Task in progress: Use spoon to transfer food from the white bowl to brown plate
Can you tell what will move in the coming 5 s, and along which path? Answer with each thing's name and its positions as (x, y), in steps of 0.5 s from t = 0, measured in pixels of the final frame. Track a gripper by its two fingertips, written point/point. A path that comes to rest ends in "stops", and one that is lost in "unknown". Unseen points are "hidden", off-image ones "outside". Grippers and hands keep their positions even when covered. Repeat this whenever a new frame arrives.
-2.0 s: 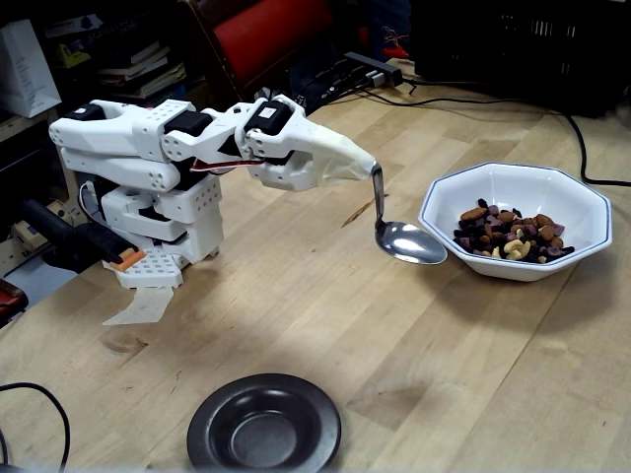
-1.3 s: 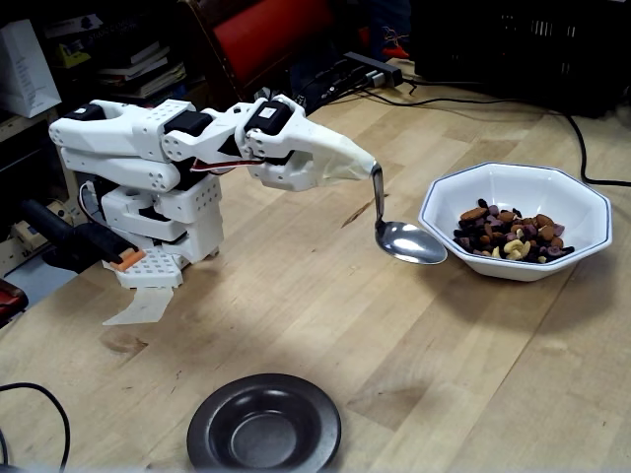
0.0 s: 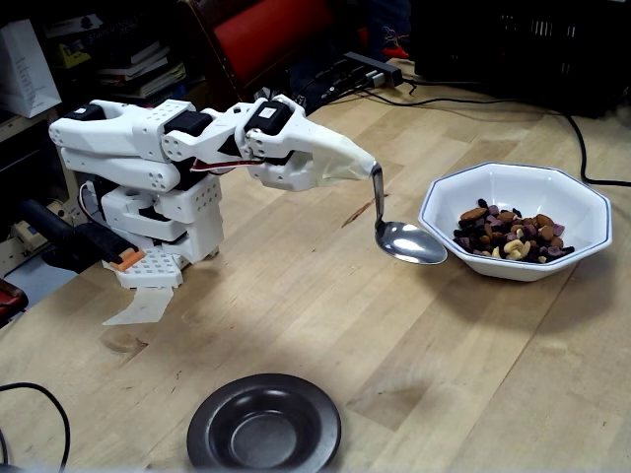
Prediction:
bent metal spoon: (400, 230) (400, 230) (400, 230) (419, 237) (438, 244) (449, 265) (443, 259) (454, 243) (473, 220) (481, 213) (480, 221)
gripper: (369, 166)/(368, 165) (369, 166)/(368, 165) (369, 166)/(368, 165) (368, 160)/(367, 159) (407, 158)/(407, 157) (435, 183)/(435, 182) (417, 198)/(417, 197) (442, 170)/(442, 168) (448, 159)/(447, 157) (455, 138)/(455, 136) (462, 112)/(462, 111)

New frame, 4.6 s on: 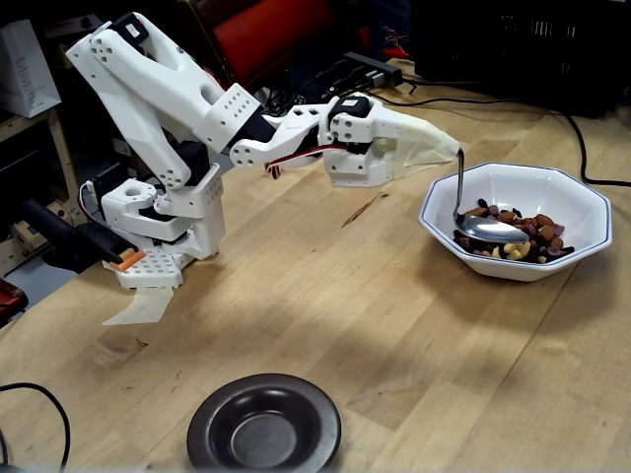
bent metal spoon: (482, 212) (480, 224) (476, 227) (472, 219) (471, 216) (487, 205) (497, 200) (499, 202) (502, 209) (505, 199) (501, 205)
gripper: (455, 137)/(455, 135) (463, 118)/(463, 116) (467, 167)/(467, 165) (466, 148)/(466, 147) (465, 146)/(466, 145) (478, 134)/(478, 133) (491, 136)/(491, 134) (491, 136)/(492, 134) (496, 145)/(496, 144) (494, 124)/(494, 122) (489, 141)/(489, 139)

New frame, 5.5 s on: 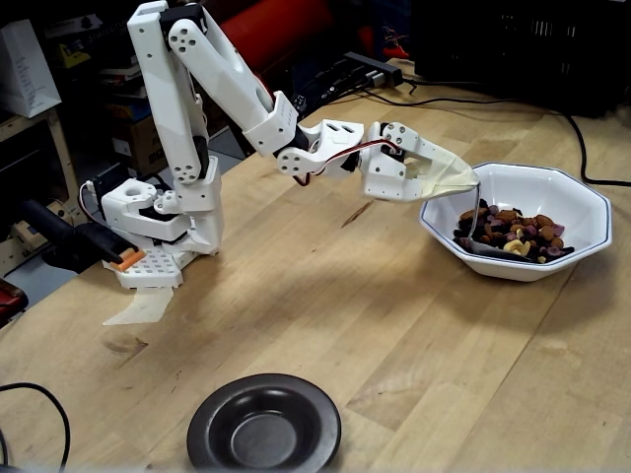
bent metal spoon: (491, 236) (488, 224) (504, 214) (517, 209) (513, 220) (509, 230) (504, 237) (496, 228) (508, 236) (519, 232) (521, 231)
white octagonal bowl: (516, 221) (516, 221) (516, 221) (516, 221) (516, 221) (516, 221) (516, 221) (516, 221) (523, 220) (532, 217) (541, 218)
pale cashew: (514, 246) (516, 247) (523, 248) (529, 248) (533, 243) (536, 237) (539, 233) (539, 233) (546, 230) (556, 226) (564, 227)
tan cashew: (522, 251) (519, 254) (519, 254) (519, 254) (522, 251) (525, 249) (527, 247) (527, 247) (533, 244) (539, 242) (539, 243)
dark raisins: (513, 254) (513, 254) (514, 252) (516, 250) (519, 249) (521, 247) (524, 246) (524, 246) (529, 243) (538, 241) (540, 239)
gripper: (485, 174)/(485, 172) (477, 161)/(477, 160) (501, 145)/(501, 144) (505, 147)/(505, 145) (509, 157)/(509, 155) (510, 181)/(510, 179) (491, 191)/(491, 189) (484, 162)/(484, 161) (486, 184)/(486, 183) (484, 211)/(485, 209) (494, 198)/(494, 197)

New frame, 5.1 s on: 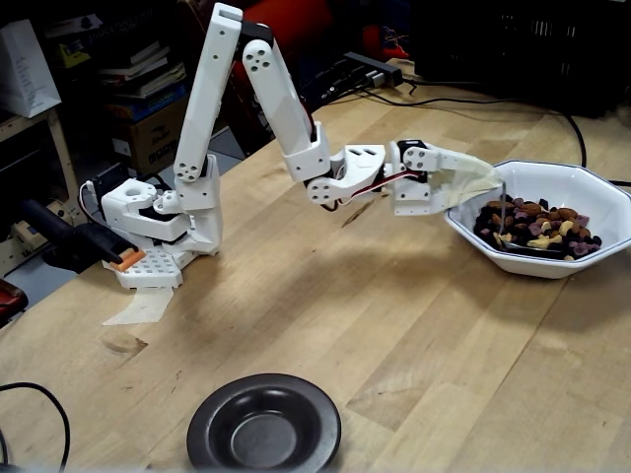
bent metal spoon: (521, 231) (517, 228) (516, 226) (520, 222) (530, 210) (543, 195) (549, 206) (534, 253) (484, 319) (414, 380) (373, 392)
pale cashew: (565, 228) (565, 229) (564, 231) (563, 229) (563, 226) (579, 211) (588, 222) (575, 276) (521, 351) (444, 419) (401, 432)
tan cashew: (538, 243) (525, 238) (525, 235) (528, 233) (540, 223) (555, 209) (562, 221) (548, 270) (495, 339) (422, 400) (381, 412)
dark raisins: (540, 238) (536, 237) (534, 236) (537, 233) (539, 223) (556, 209) (563, 221) (548, 271) (497, 341) (425, 403) (384, 415)
gripper: (496, 189)/(496, 187) (501, 165)/(502, 164) (506, 175)/(507, 174) (517, 161)/(517, 160) (520, 151)/(520, 150) (521, 127)/(520, 126) (515, 139)/(514, 138) (491, 185)/(490, 184) (443, 251)/(443, 249) (381, 310)/(380, 309) (335, 296)/(334, 295)

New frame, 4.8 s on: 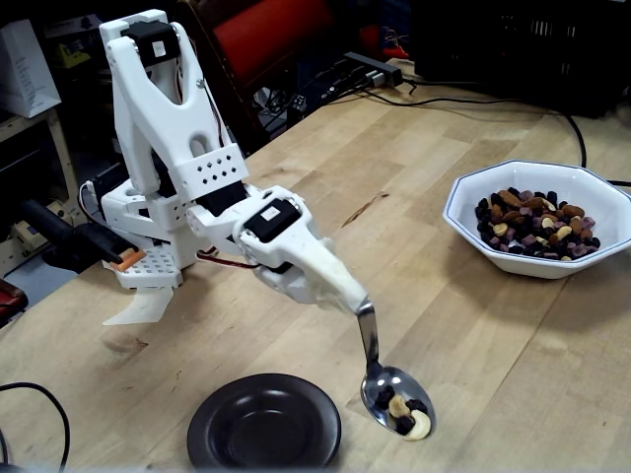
bent metal spoon: (390, 386) (347, 400) (304, 414) (273, 410) (259, 387) (245, 373) (242, 376) (237, 383) (235, 404) (228, 415) (220, 411)
pale cashew: (420, 426) (373, 441) (326, 456) (290, 453) (271, 430) (251, 418) (249, 420) (242, 426) (241, 447) (235, 461) (260, 464)
tan cashew: (398, 406) (354, 422) (310, 438) (278, 433) (262, 407) (245, 396) (242, 398) (235, 404) (235, 423) (230, 435) (238, 432)
dark raisins: (401, 409) (357, 425) (313, 442) (280, 437) (265, 411) (246, 400) (244, 402) (237, 408) (236, 426) (230, 439) (238, 444)
gripper: (349, 297)/(348, 296) (303, 311)/(302, 310) (251, 357)/(250, 356) (237, 297)/(235, 295) (228, 285)/(227, 284) (223, 276)/(222, 275) (223, 276)/(222, 275) (222, 277)/(222, 275) (233, 325)/(232, 324) (234, 329)/(234, 327) (262, 318)/(262, 316)

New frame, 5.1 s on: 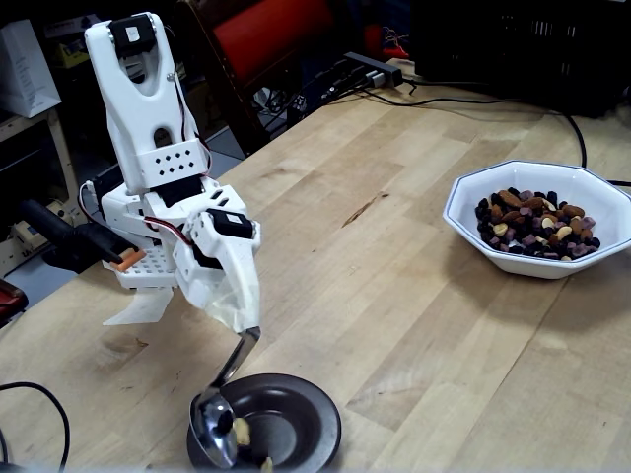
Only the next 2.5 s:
bent metal spoon: (219, 410) (214, 407) (209, 404) (212, 399) (241, 389) (266, 394)
pale cashew: (266, 465) (293, 435) stops
tan cashew: (241, 431) (267, 426) (267, 426) (268, 425) (269, 422) hidden
dark raisins: (241, 445) (258, 426) (256, 426) (260, 426) (276, 426) (276, 426)
gripper: (261, 318)/(262, 316) (261, 318)/(262, 316) (260, 318)/(261, 316) (259, 318)/(260, 316) (295, 301)/(296, 300) (303, 300)/(303, 298)

